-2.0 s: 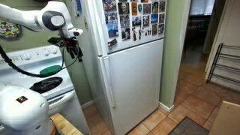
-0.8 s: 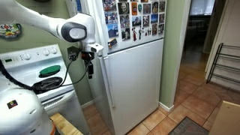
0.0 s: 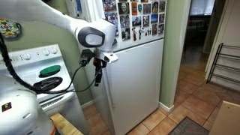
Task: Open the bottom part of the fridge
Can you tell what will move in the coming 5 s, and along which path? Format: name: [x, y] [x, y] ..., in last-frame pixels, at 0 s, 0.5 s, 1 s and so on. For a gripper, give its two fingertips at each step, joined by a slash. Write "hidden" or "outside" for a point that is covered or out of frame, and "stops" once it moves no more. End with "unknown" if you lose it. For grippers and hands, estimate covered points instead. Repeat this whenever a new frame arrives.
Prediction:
gripper: [97, 86]/[97, 77] [97, 81]/[100, 72] [98, 79]/[101, 70] [98, 75]/[104, 66] [100, 68]/[108, 63] [105, 62]/[114, 59] [105, 63]/[115, 62] [105, 65]/[114, 63] [104, 64]/[114, 63] [102, 64]/[112, 63] [102, 62]/[109, 61]

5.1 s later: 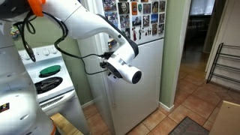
white fridge door with long handle: [135, 85] [135, 85] [135, 85] [136, 87] [138, 88] [139, 89] [140, 90] [141, 91] [142, 92] [143, 92] [145, 94]
gripper: [102, 63]/[108, 62] [104, 63]/[105, 63] [105, 63]/[105, 63] [114, 68]/[114, 68] [118, 70]/[119, 69] [118, 70]/[126, 68] [121, 72]/[133, 69] [127, 75]/[140, 71] [131, 76]/[144, 72] [132, 77]/[145, 71] [141, 79]/[151, 68]

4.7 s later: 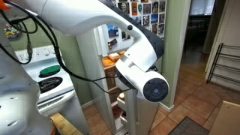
white fridge door with long handle: [144, 93] [147, 94] [148, 95] [149, 96] stops
gripper: [136, 78]/[148, 69] [145, 80]/[154, 68] [150, 82]/[158, 69] [151, 83]/[158, 70] [154, 86]/[160, 71] [161, 92]/[167, 76] [174, 97]/[177, 79] [176, 107]/[174, 85] [155, 98]/[152, 75] [155, 100]/[152, 77] [151, 92]/[147, 70]

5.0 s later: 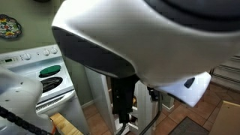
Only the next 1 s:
gripper: [151, 92]/[147, 70] [136, 79]/[129, 60] [118, 74]/[109, 55]

